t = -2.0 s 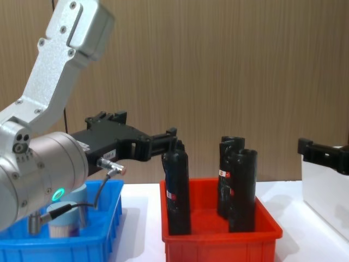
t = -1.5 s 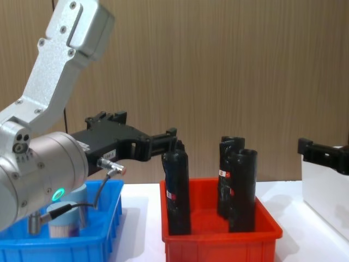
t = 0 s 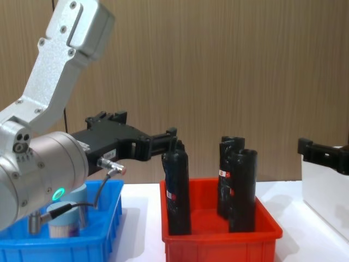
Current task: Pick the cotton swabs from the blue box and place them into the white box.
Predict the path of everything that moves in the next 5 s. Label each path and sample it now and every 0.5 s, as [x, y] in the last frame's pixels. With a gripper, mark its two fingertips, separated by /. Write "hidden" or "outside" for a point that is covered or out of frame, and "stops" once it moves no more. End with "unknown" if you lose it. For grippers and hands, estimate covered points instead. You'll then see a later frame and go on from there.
clear swab jar with blue lid: [64, 227] [64, 227] [64, 227] [64, 227] [64, 227] [64, 227] [67, 220] [73, 209] [79, 198] [108, 157] [156, 135]
left gripper: [174, 139]/[123, 118] [164, 142]/[115, 126] [133, 162]/[83, 151] [101, 181]/[52, 177] [92, 191]/[51, 189] [83, 202]/[50, 200] [84, 201]/[54, 199] [90, 191]/[61, 189] [97, 182]/[69, 179] [127, 140]/[98, 136] [173, 115]/[150, 112]

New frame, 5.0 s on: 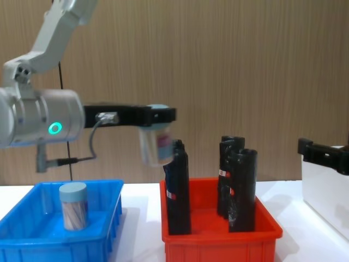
clear swab jar with blue lid: [156, 135] [194, 129] [232, 123] [263, 118] [267, 117] [268, 117] [269, 116] [270, 116] [268, 116] stops
left gripper: [173, 115]/[150, 112] [211, 105]/[190, 103] [249, 95]/[231, 93] [281, 86]/[264, 85] [284, 85]/[268, 84] [286, 85]/[269, 84] [286, 85]/[270, 84] [286, 85]/[270, 84] [287, 84]/[268, 84] [290, 84]/[262, 84] [291, 83]/[256, 83]
right gripper: [301, 147]/[348, 138] [298, 148]/[347, 139] [296, 149]/[345, 139] [289, 152]/[338, 142] [272, 157]/[317, 145] [270, 152]/[314, 140] [264, 142]/[306, 130] [256, 133]/[296, 121] [252, 128]/[284, 118] [251, 124]/[272, 114] [252, 123]/[271, 113]

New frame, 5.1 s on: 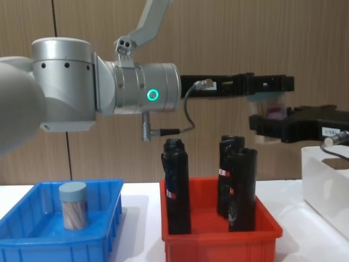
clear swab jar with blue lid: [267, 115] [296, 118] [346, 126] hidden hidden hidden hidden hidden hidden hidden hidden
left gripper: [291, 83]/[255, 83] [291, 83]/[254, 83] [291, 83]/[254, 83] [291, 83]/[254, 83] [291, 83]/[254, 83] [291, 83]/[254, 83] [291, 83]/[254, 83] [284, 89]/[246, 88] [265, 104]/[226, 100] [247, 118]/[205, 112] [222, 132]/[179, 121]
right gripper: [252, 123]/[272, 113] [280, 129]/[302, 121] [331, 137]/[348, 130] outside outside outside outside outside outside outside [328, 154]/[348, 146]

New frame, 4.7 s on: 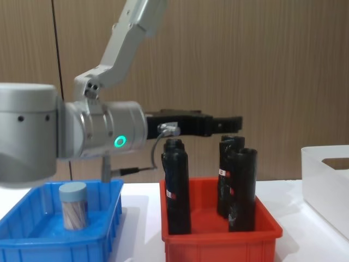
left gripper: [239, 124]/[197, 116] [210, 137]/[166, 123] [184, 140]/[135, 121] [174, 139]/[123, 118] stops
right gripper: outside [328, 154]/[348, 146] [303, 148]/[348, 139] [301, 147]/[348, 138] [299, 151]/[347, 140] [291, 154]/[337, 142] [274, 157]/[314, 146] [255, 155]/[292, 147] [241, 156]/[274, 150] [233, 160]/[265, 155] [231, 163]/[257, 157]

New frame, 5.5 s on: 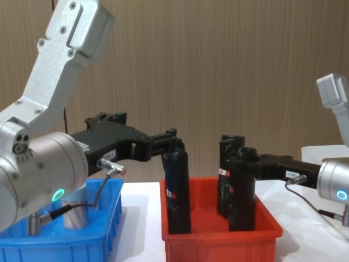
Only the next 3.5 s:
black garbage bag roll: [242, 193] [240, 177] [255, 131] [292, 93] [334, 95] hidden [348, 178] [346, 182]
right gripper: [230, 163]/[245, 156] [228, 143]/[244, 138] [245, 97]/[261, 92] [282, 58]/[299, 53] [322, 60]/[336, 56] outside outside outside

